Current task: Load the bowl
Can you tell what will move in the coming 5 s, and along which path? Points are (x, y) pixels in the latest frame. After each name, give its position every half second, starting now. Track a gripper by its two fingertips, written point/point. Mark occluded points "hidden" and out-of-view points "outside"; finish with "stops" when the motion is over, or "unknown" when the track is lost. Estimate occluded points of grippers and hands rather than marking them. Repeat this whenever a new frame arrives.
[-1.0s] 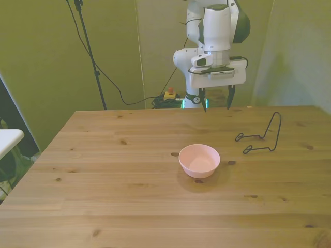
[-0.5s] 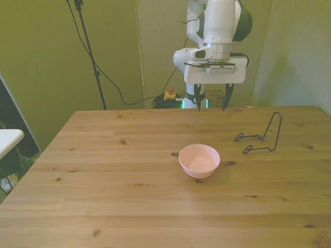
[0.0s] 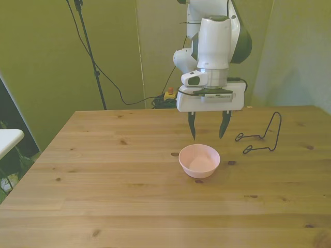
pink bowl: (199, 161) (199, 161) (199, 161) (199, 160) (203, 156) (225, 138) (248, 120) (255, 116) (255, 121) (265, 127) (265, 130)
gripper: (195, 136)/(219, 135) (198, 153)/(222, 152) (201, 158)/(222, 158) (206, 160)/(217, 160) (219, 159)/(220, 159) (242, 124)/(242, 124) (265, 109)/(265, 109) (267, 105)/(267, 105) (265, 108)/(265, 108) (274, 113)/(274, 113) (274, 116)/(274, 116)

